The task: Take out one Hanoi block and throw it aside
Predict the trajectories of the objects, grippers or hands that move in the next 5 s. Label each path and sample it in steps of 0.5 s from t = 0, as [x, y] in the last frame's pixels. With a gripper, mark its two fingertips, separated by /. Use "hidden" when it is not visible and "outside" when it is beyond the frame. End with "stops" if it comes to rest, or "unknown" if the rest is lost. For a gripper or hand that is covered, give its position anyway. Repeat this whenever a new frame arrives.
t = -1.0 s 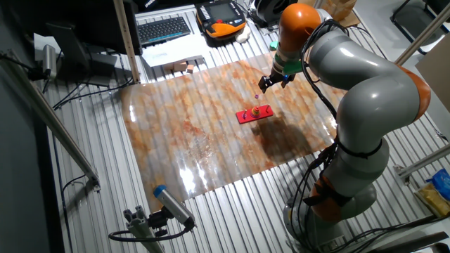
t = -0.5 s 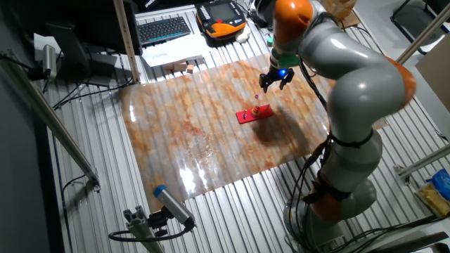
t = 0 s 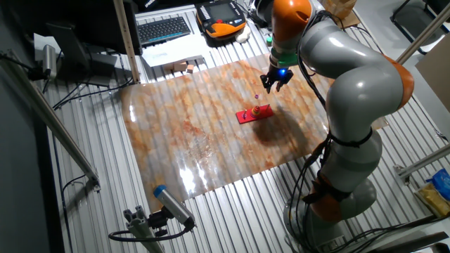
gripper: [268, 91]/[276, 90] [271, 91]/[273, 91] [271, 91]/[273, 91] [271, 91]/[272, 91] [271, 91]/[273, 91] [271, 91]/[273, 91] [267, 91]/[271, 91] [257, 94]/[267, 93] [252, 101]/[262, 100] [252, 104]/[261, 103] [251, 106]/[261, 105]

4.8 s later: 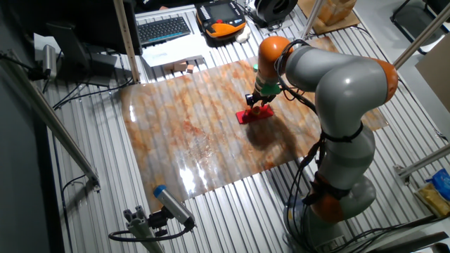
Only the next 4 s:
small red Hanoi ring: [256, 110] [256, 110] [256, 110] [257, 109] [257, 104] [255, 99] [249, 103] stops
gripper: [251, 106]/[261, 105] [251, 107]/[261, 106] [252, 108]/[260, 107] [253, 108]/[258, 107] [255, 104]/[260, 104] [257, 92]/[262, 92] [254, 90]/[262, 89] [258, 93]/[260, 93] [259, 97]/[261, 97]

